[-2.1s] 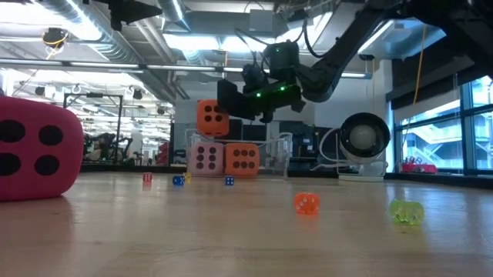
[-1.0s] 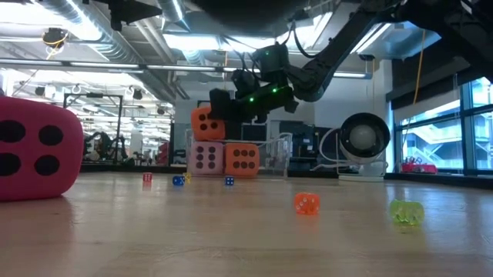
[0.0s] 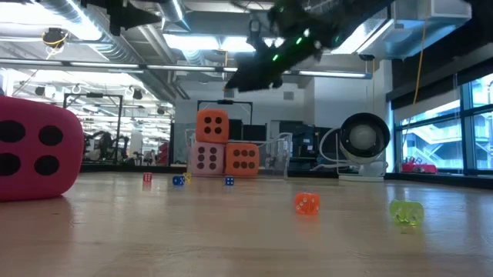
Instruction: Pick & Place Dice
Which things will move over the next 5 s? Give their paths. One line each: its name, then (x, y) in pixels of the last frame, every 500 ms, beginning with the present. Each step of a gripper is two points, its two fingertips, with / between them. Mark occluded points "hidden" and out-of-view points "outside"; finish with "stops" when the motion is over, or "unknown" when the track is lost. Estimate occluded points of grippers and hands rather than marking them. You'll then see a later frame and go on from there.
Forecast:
large red foam die: (28, 148) (28, 148) (28, 148) (28, 148) (28, 148) (29, 148) (32, 148) (37, 146) (42, 145) stops
robot's left gripper: (163, 22)/(169, 5) (160, 61)/(161, 36) (103, 72)/(103, 45) (34, 89)/(27, 61) (31, 80)/(46, 58) (3, 111)/(23, 86) outside outside/(1, 122) (5, 123)/(9, 113) (29, 103)/(32, 93) (26, 102)/(31, 88)
robot's right gripper: (227, 87)/(239, 90) (270, 77)/(277, 86) (279, 76)/(285, 86) (278, 75)/(283, 85) (278, 74)/(283, 85) (278, 74)/(283, 85) (278, 74)/(283, 85) (278, 74)/(283, 85) (278, 74)/(283, 85) (275, 46)/(272, 67) (262, 59)/(263, 74)

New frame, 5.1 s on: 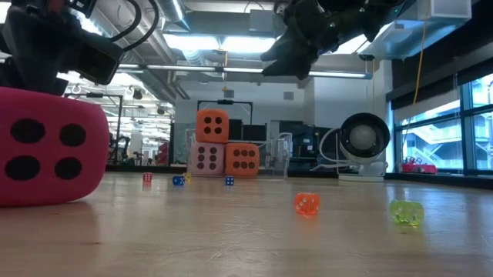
large red foam die: (45, 146) (45, 147) (45, 147) (44, 147) (43, 147) (48, 147) (58, 148) (98, 150) (166, 100) (235, 45) (243, 25)
robot's left gripper: (29, 105)/(34, 88) (23, 114)/(36, 79) (48, 107)/(68, 50) (22, 129)/(44, 80) (9, 161)/(26, 112) (33, 158)/(51, 119) (43, 152)/(53, 126) (90, 136)/(100, 107) (156, 92)/(163, 63) (219, 41)/(221, 18) (222, 37)/(223, 14)
robot's right gripper: (262, 59)/(263, 74) (262, 60)/(263, 74) (262, 66)/(265, 77) (262, 66)/(265, 77) (262, 66)/(265, 77) (262, 68)/(265, 78) (264, 71)/(267, 80) (264, 67)/(265, 78) (261, 47)/(260, 63) (274, 3)/(265, 18) outside/(263, 13)

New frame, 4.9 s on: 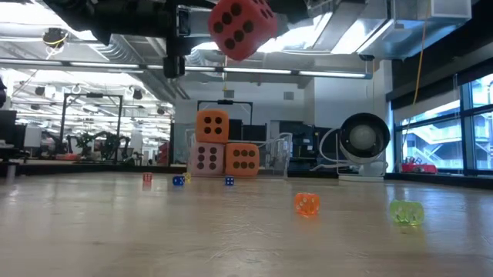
large red foam die: (243, 26) (243, 23) (242, 20) (241, 23) (243, 36) (253, 66) (262, 96) (249, 110) (250, 118) (249, 122) (249, 126)
robot's left gripper: (222, 36)/(223, 13) (224, 27)/(224, 4) (225, 29)/(226, 7) (225, 33)/outside (225, 33)/outside (212, 40)/(210, 6) (197, 18)/outside stops
robot's right gripper: outside/(265, 10) outside/(252, 20) (258, 1)/(253, 15) (257, 1)/(252, 15) (259, 4)/(253, 17) (272, 15)/(269, 26) (267, 86)/(269, 83) (254, 102)/(255, 97) (255, 109)/(254, 103) (252, 114)/(251, 108) (252, 119)/(250, 112)

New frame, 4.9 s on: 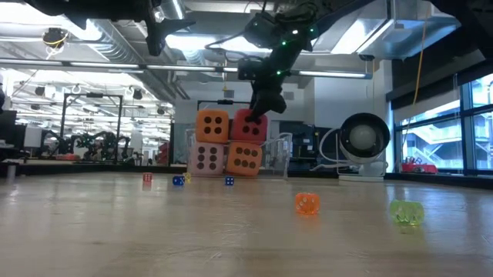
robot's left gripper: (195, 21)/outside (195, 21)/outside (195, 24)/outside (194, 22)/outside (194, 25)/outside (192, 34)/(188, 4) (178, 74)/(180, 51) (151, 135)/(151, 132) (146, 165)/(139, 165) (146, 176)/(141, 177) (146, 179)/(145, 179)
robot's right gripper: (252, 119)/(251, 113) (249, 118)/(248, 111) (250, 119)/(248, 107) (247, 112)/(248, 99) (241, 110)/(243, 99) (240, 73)/(247, 73) (278, 34)/(285, 43) (296, 30)/(308, 39) (290, 36)/(302, 46) stops

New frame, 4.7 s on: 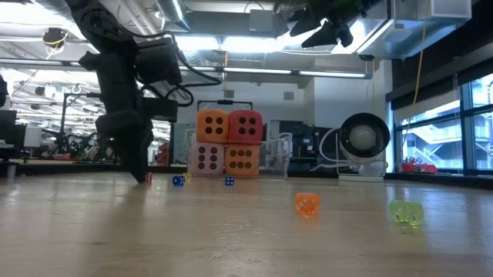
small red die: (147, 178) (149, 178) (164, 169) (189, 155) (213, 141) (216, 142) (207, 171) stops
robot's left gripper: (145, 179)/(142, 180) (147, 179)/(146, 179) (181, 139)/(181, 138) (211, 115)/(212, 115) (213, 138)/(215, 138) (210, 140)/(213, 141) (209, 140)/(214, 142) (215, 104)/(221, 104) (214, 44)/(219, 39) (211, 50)/(215, 45) (211, 49)/(215, 45)
robot's right gripper: (290, 36)/(302, 46) (290, 37)/(302, 46) (296, 47)/(303, 59) (294, 55)/(302, 68) (294, 56)/(301, 69) (294, 53)/(300, 68) (295, 55)/(301, 69) (307, 43)/(302, 61) (358, 106)/(335, 123) (420, 173)/(371, 176) (432, 229)/(384, 216)

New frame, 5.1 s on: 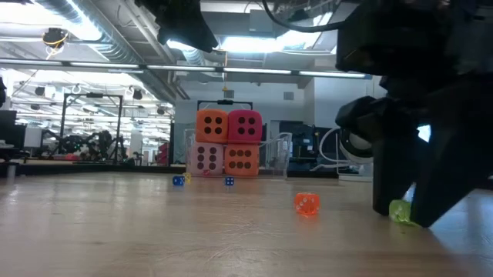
small translucent green die: (405, 212) (412, 196) (325, 112) (290, 102) (281, 125) (276, 138) (277, 138) (277, 138) (273, 145) (255, 173) (254, 174)
robot's left gripper: (211, 49)/(215, 45) (211, 49)/(215, 45) (191, 66)/(194, 63) (184, 70)/(188, 66) (185, 69)/(190, 65) (187, 97)/(193, 93) (183, 130)/(190, 127) (182, 133)/(190, 131) (182, 133)/(189, 131) (178, 141)/(182, 143) (176, 164)/(177, 169)
robot's right gripper: (425, 226)/(386, 216) (415, 196)/(404, 195) (309, 87)/(308, 88) (281, 103)/(283, 103) (276, 129)/(277, 129) (275, 139)/(276, 139) stops

